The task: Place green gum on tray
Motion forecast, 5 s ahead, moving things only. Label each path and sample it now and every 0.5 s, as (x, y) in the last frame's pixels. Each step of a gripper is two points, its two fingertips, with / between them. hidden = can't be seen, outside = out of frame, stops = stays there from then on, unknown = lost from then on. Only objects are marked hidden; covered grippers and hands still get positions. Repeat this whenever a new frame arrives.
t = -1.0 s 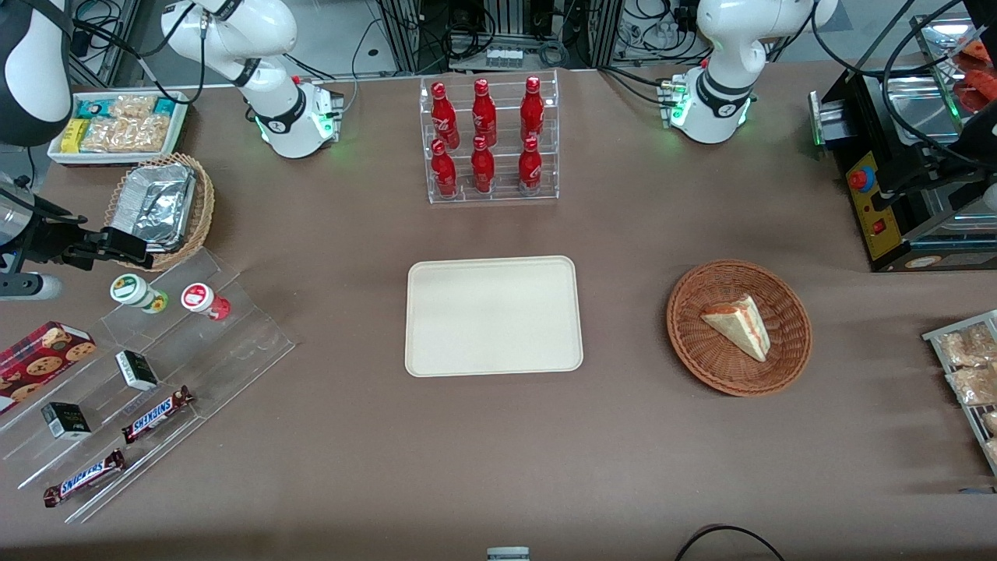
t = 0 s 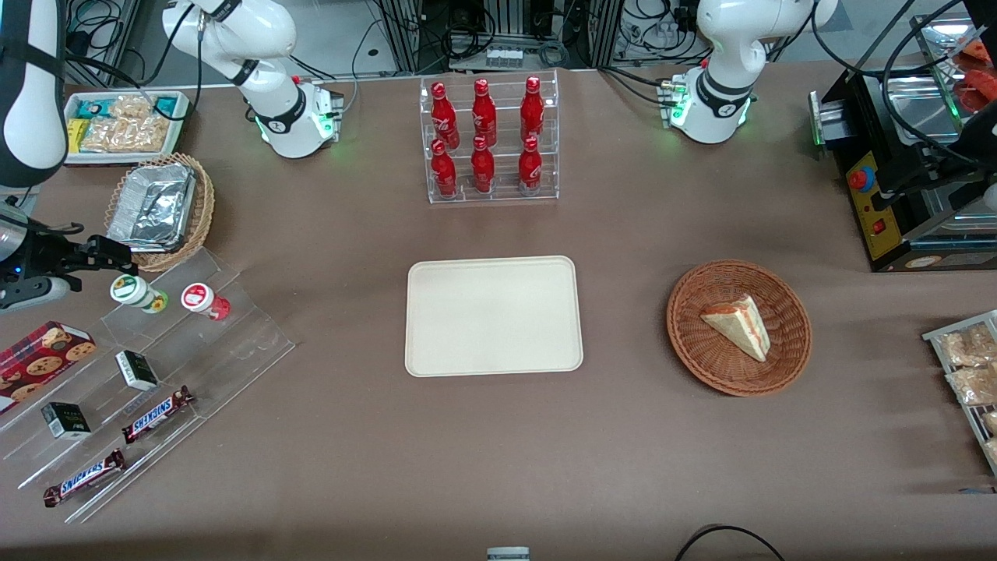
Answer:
green gum canister with white lid: (139, 293) (139, 293) (139, 293) (139, 293) (139, 293) (139, 293) (130, 290) (113, 284) (177, 276) (268, 268) (388, 266)
gripper: (84, 285)/(136, 272) (87, 290)/(135, 265) (98, 294)/(143, 269) (104, 297)/(149, 272) (107, 299)/(152, 274) (108, 301)/(153, 277) (120, 299)/(148, 284) (93, 291)/(123, 274) (117, 281)/(147, 263) (216, 269)/(248, 254) (361, 263)/(392, 254)

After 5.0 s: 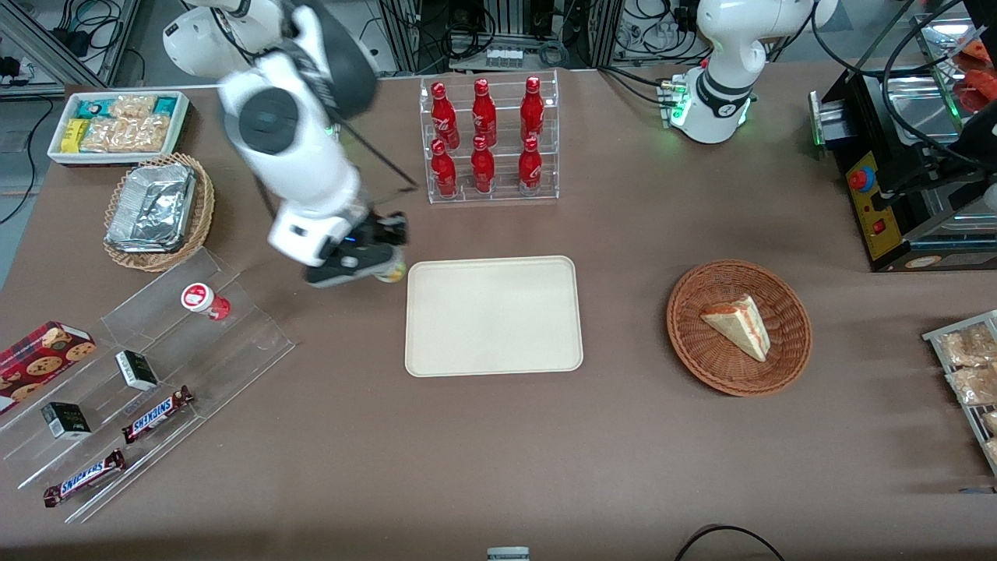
green gum canister with white lid: (388, 266) hidden hidden hidden hidden hidden (486, 305) stops
gripper: (361, 263)/(392, 254) (438, 295)/(467, 290) (464, 310)/(491, 306) (475, 305)/(501, 301) (472, 306)/(500, 302) (464, 311)/(505, 306) (420, 286)/(468, 283) (296, 259)/(348, 253) (166, 251)/(218, 248) (99, 253)/(152, 253) (82, 253)/(138, 254)

